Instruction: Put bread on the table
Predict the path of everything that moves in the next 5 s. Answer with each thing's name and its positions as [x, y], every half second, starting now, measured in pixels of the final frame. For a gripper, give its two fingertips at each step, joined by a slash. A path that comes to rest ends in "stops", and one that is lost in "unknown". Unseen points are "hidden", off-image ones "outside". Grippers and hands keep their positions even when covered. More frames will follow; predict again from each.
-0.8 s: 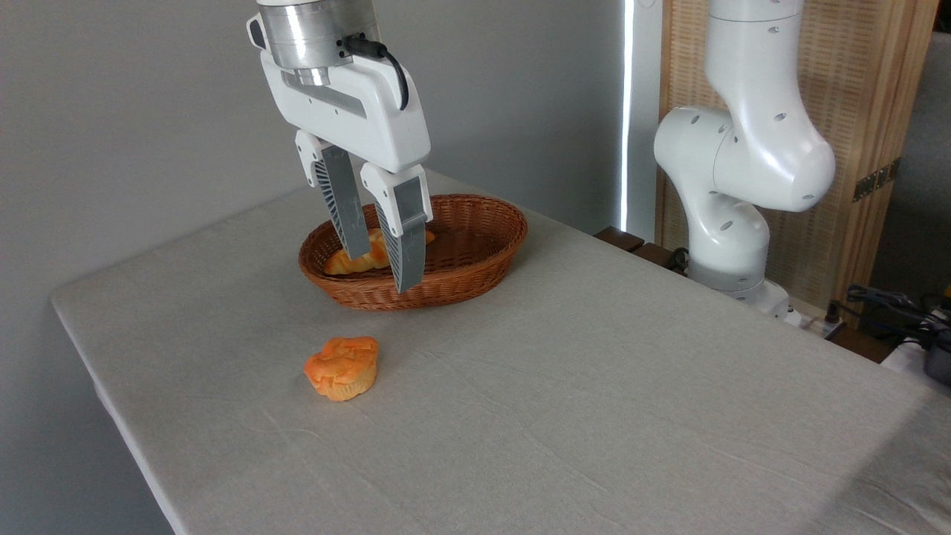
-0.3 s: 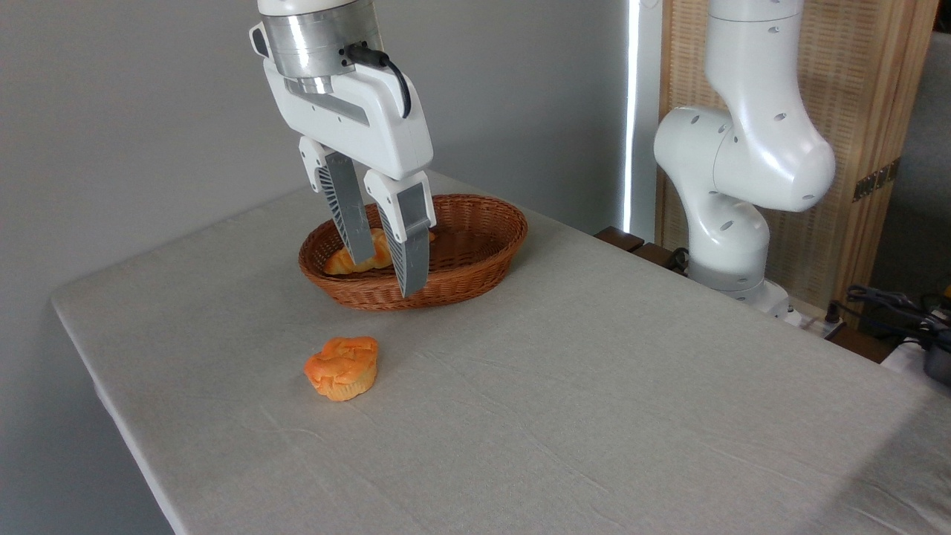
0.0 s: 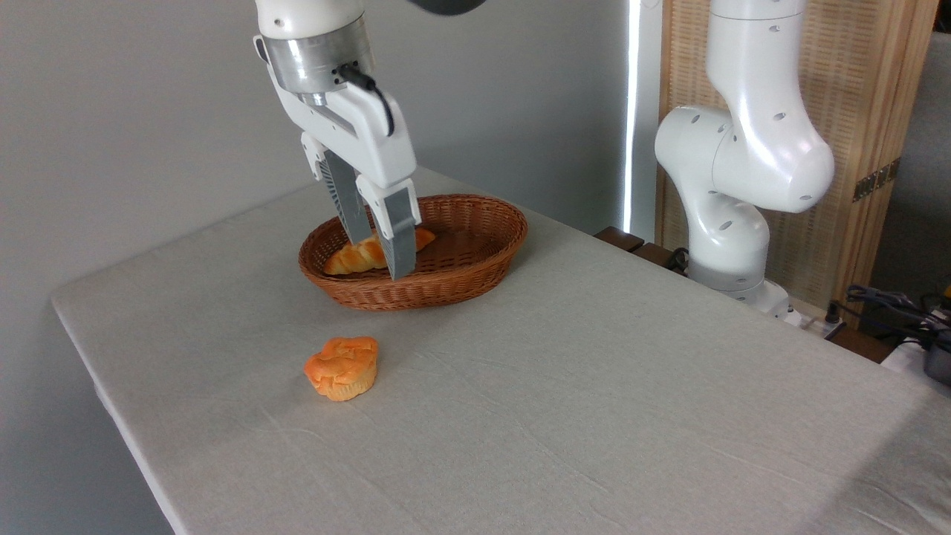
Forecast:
golden croissant-shaped bread: [379, 250] [379, 250] [379, 250] [379, 250] [381, 251] [383, 242] [384, 226] [379, 207] [462, 327] [487, 399] [492, 413]
robot gripper: [358, 245]/[398, 278] [346, 220]/[373, 251] [366, 238]/[389, 267] [371, 245]/[395, 273] [374, 247]/[390, 266] [375, 237]/[387, 251] [376, 219]/[387, 232] [370, 198]/[380, 210] [446, 312]/[465, 328] [447, 342]/[479, 372] [383, 289]/[426, 322]

